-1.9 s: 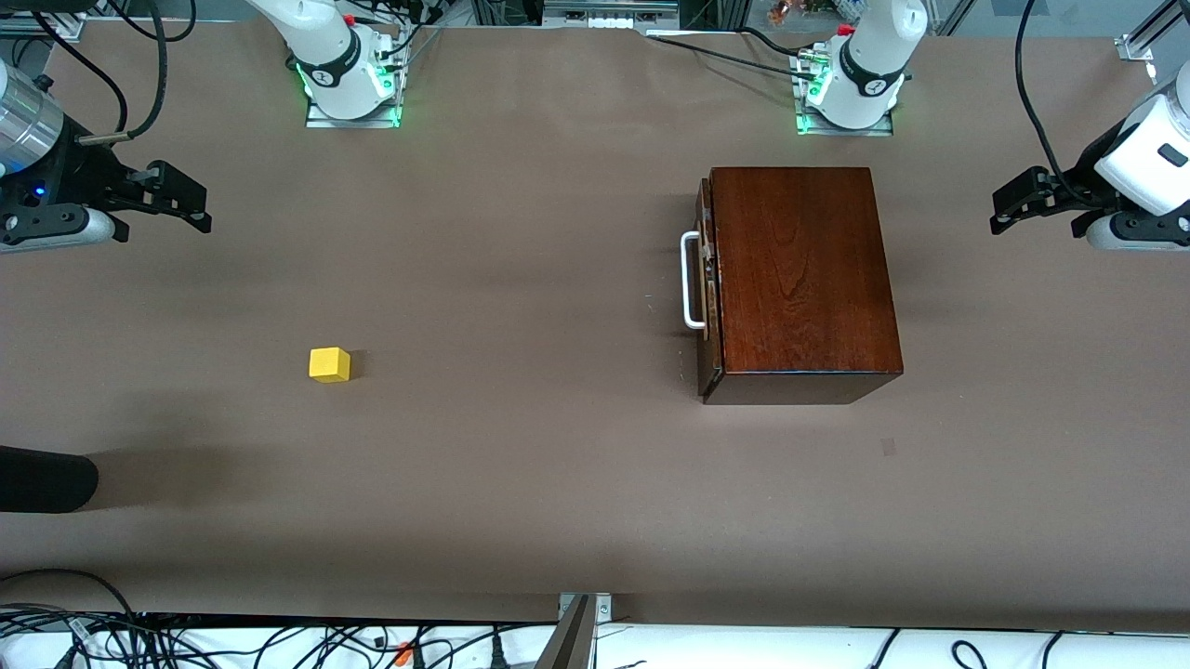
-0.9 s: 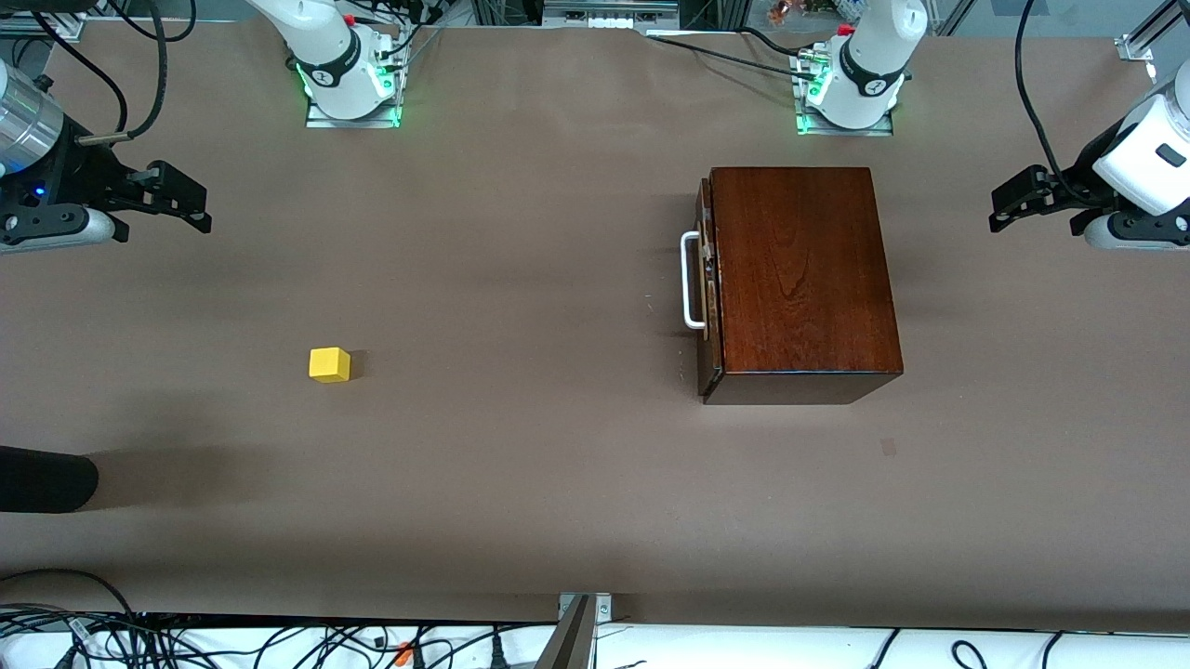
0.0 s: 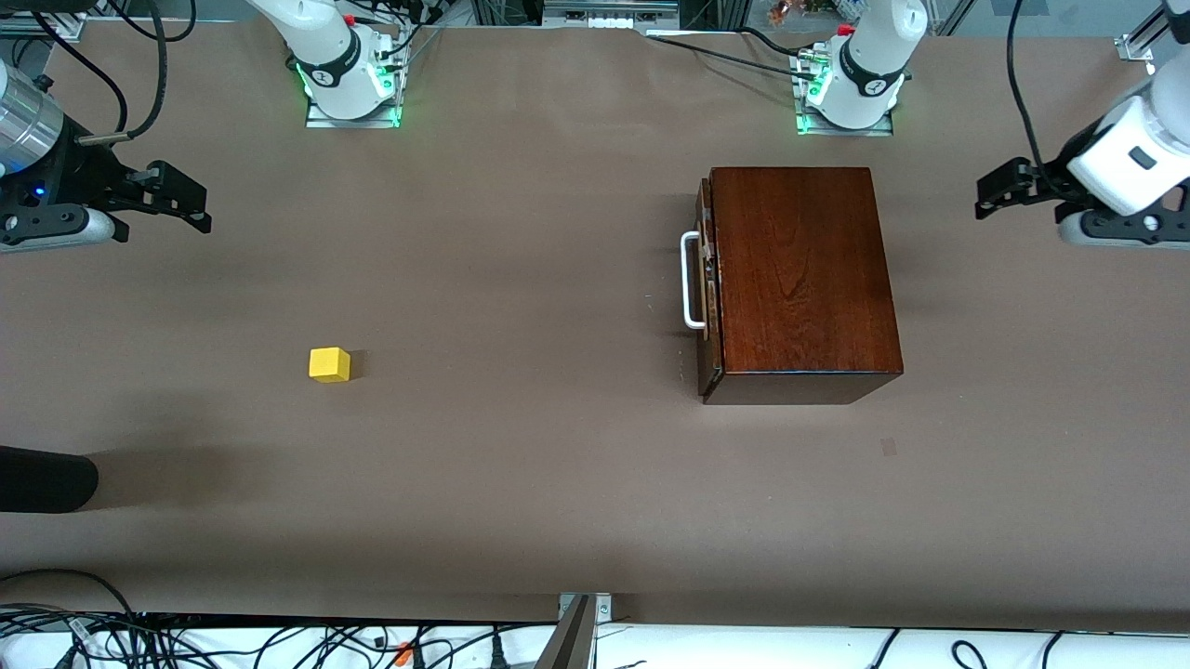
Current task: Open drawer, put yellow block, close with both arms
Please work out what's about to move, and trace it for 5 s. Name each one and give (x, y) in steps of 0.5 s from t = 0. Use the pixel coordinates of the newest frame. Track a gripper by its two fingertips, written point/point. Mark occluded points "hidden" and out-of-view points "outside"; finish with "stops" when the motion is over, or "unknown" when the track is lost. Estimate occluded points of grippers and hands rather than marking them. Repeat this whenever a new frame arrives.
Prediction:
wooden drawer with white handle: (768, 282) (768, 282) (768, 282) (768, 282) (768, 282) (768, 282) (768, 282) (764, 282) (748, 282) (726, 282) (710, 282)
robot's left gripper: (982, 211)/(1056, 214) (887, 199)/(960, 205) (734, 237)/(801, 236) (654, 249)/(712, 245) (643, 259)/(697, 254) (636, 265)/(688, 261) (643, 269)/(694, 266) (639, 270)/(689, 266) (622, 270)/(673, 264) (591, 269)/(642, 263) (573, 266)/(624, 261)

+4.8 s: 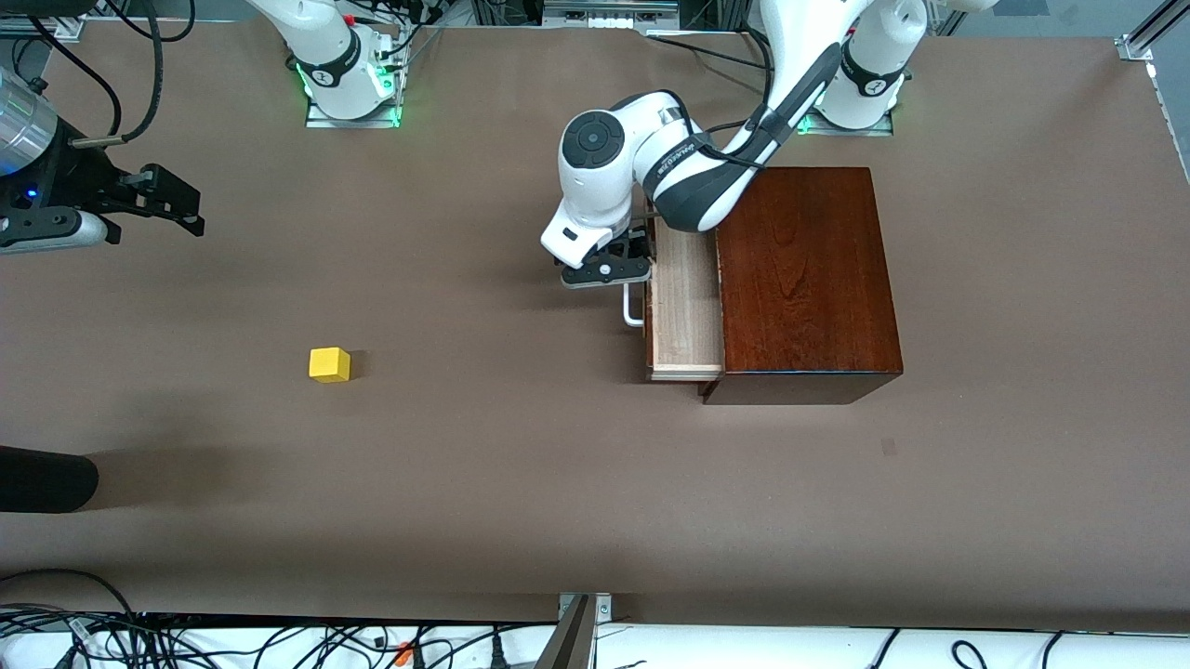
robot's left gripper: (577, 267)/(628, 262) (576, 263)/(628, 260) (609, 266)/(667, 266) (780, 294)/(846, 302) (911, 284)/(983, 296) (984, 254)/(1062, 258) (999, 229)/(1075, 230) stops
robot's right gripper: (122, 237)/(198, 230) (123, 238)/(198, 231) (124, 240)/(199, 233) (124, 249)/(200, 242) (151, 276)/(222, 269) (210, 322)/(273, 315) (254, 333)/(310, 326) (295, 352)/(345, 346) (305, 357)/(348, 352) (314, 358)/(342, 355) (309, 367)/(337, 363)

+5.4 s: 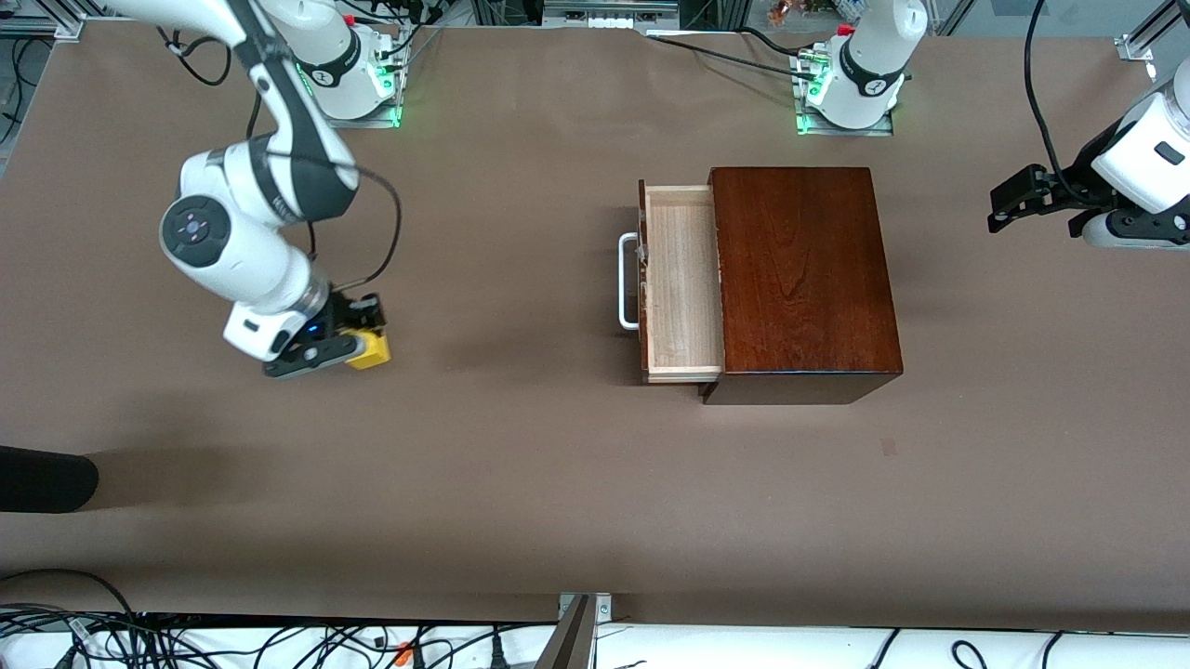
yellow block: (366, 347) (506, 291) (616, 227) (678, 231) (675, 246) (671, 260) (667, 271) stops
robot's right gripper: (343, 343)/(374, 334) (482, 292)/(512, 273) (597, 234)/(617, 209) (663, 244)/(673, 218) (662, 260)/(667, 234) (663, 270)/(665, 245) (660, 282)/(660, 257) (659, 283)/(660, 258) (654, 293)/(655, 259) (659, 275)/(662, 229) (530, 308)/(563, 255)

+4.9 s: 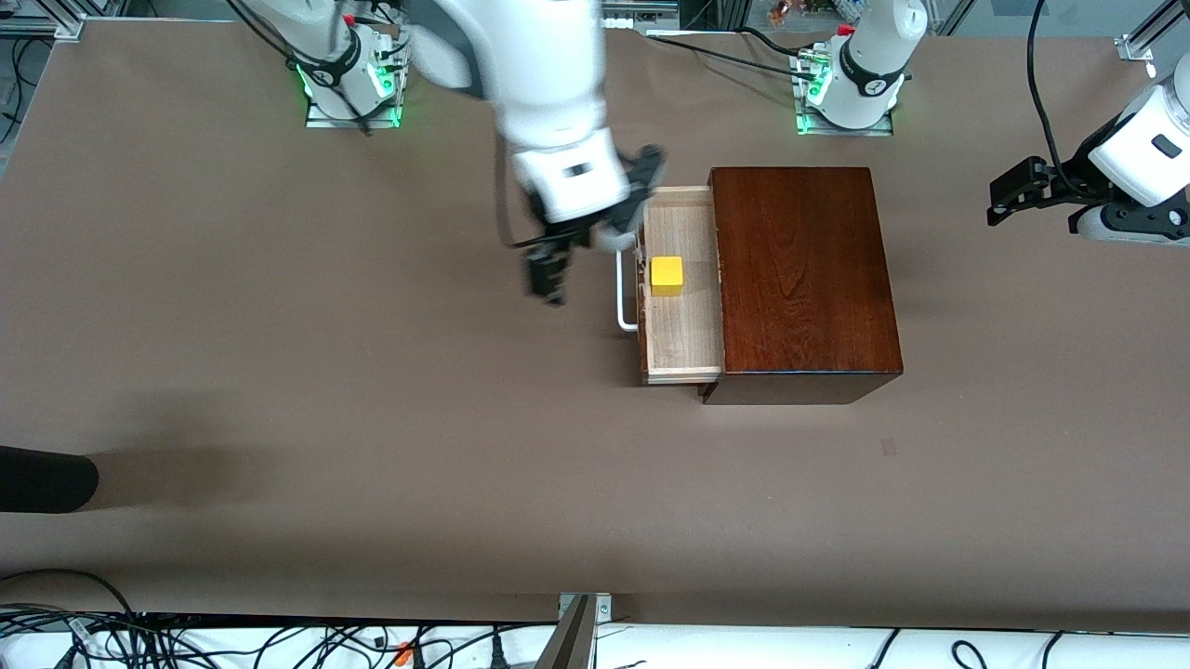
yellow block: (666, 275) (666, 275) (666, 275) (666, 275) (666, 275) (670, 274) (687, 273) (705, 273) hidden hidden hidden
wooden drawer with white handle: (705, 282) (705, 282) (705, 282) (705, 282) (705, 282) (708, 282) (724, 282) (749, 282) (766, 282) stops
robot's left gripper: (993, 218)/(1069, 224) (919, 199)/(993, 216) (745, 161)/(797, 205) (626, 170)/(648, 226) (593, 226)/(593, 277) (611, 243)/(610, 292) (631, 240)/(630, 290) (663, 255)/(667, 306) (677, 260)/(681, 311) (669, 253)/(684, 305) (710, 220)/(757, 265)
robot's right gripper: (561, 299)/(588, 247) (357, 325)/(417, 273) (221, 293)/(296, 257) (195, 262)/(268, 248) (169, 264)/(242, 255) (151, 267)/(226, 259) stops

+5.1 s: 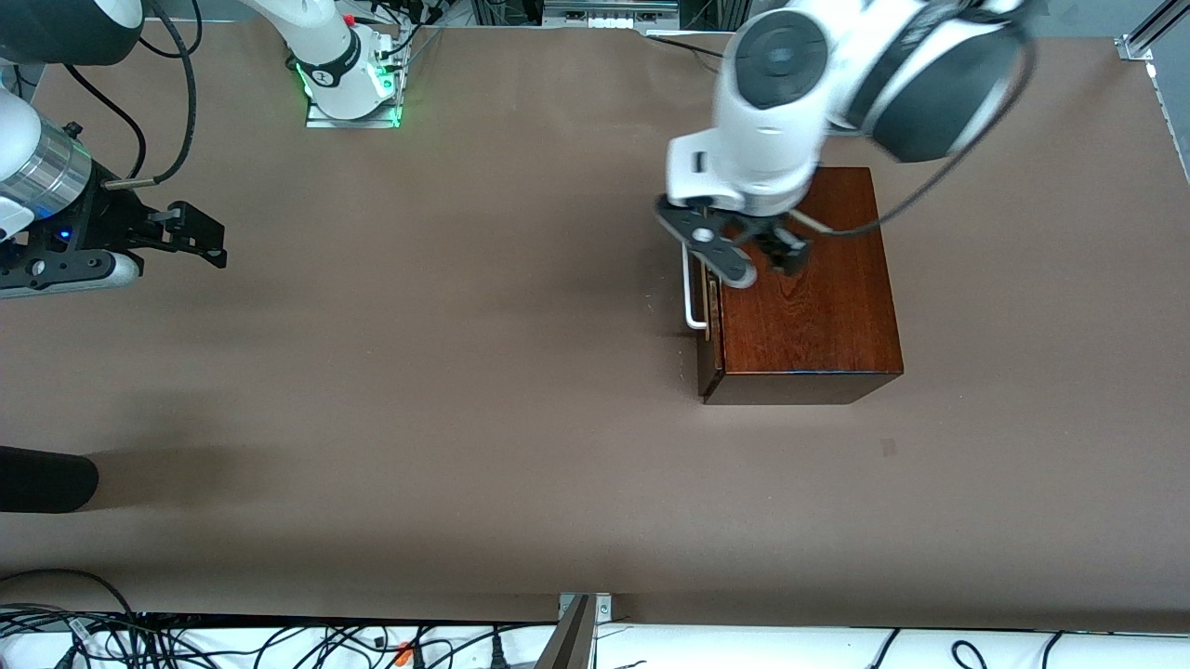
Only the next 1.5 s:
robot's left gripper: (726, 221)/(776, 265) (857, 235)/(932, 266) (967, 223)/(1048, 234) (967, 225)/(1045, 228)

